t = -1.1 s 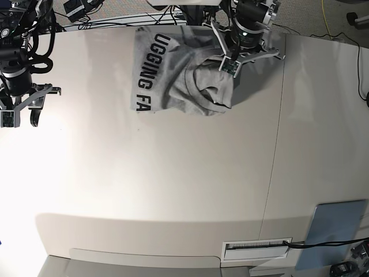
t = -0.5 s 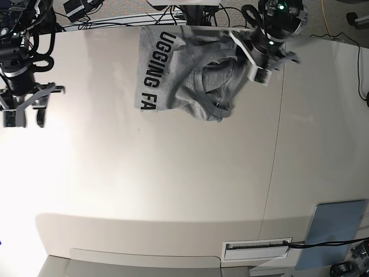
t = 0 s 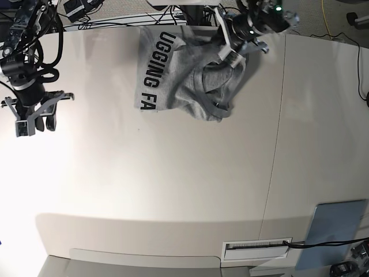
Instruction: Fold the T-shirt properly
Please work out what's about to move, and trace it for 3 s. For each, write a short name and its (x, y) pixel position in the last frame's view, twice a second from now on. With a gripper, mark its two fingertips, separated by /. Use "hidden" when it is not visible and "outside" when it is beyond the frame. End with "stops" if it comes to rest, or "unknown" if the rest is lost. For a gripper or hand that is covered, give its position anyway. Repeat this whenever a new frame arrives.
grey T-shirt with black lettering: (187, 72) (184, 92) (187, 98) (191, 101) stops
robot's left gripper: (213, 42)/(212, 41) (231, 84)/(230, 84) (228, 114)/(227, 113) (249, 127)/(248, 127) (263, 38)/(261, 38) outside outside
robot's right gripper: (58, 123)/(49, 123) (85, 130)/(82, 130) (134, 90)/(133, 90) (116, 95)/(115, 95) (45, 38)/(44, 38) outside outside

